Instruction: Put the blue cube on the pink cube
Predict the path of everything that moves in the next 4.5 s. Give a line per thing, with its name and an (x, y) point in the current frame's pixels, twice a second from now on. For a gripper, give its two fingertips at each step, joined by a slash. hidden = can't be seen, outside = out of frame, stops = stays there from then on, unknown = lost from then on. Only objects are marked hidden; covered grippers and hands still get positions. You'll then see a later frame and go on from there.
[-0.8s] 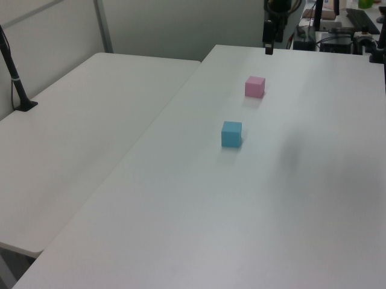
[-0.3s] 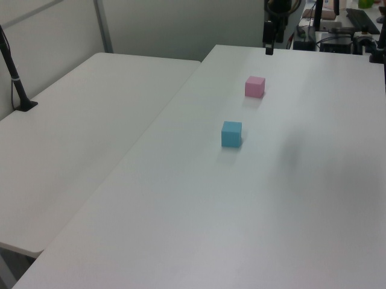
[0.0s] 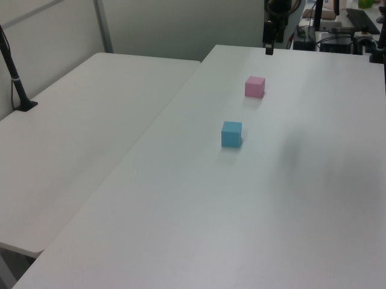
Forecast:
blue cube: (232, 134) (232, 134) (232, 134) (232, 134) (231, 135) (235, 113) (249, 80) (255, 72) stops
gripper: (279, 43)/(270, 55) (276, 50)/(267, 61) (252, 85)/(244, 97) (237, 117)/(231, 132) (234, 126)/(228, 140) (233, 115)/(228, 124) (254, 72)/(249, 80) (257, 67)/(252, 75) (259, 65)/(252, 77) (266, 48)/(259, 59)

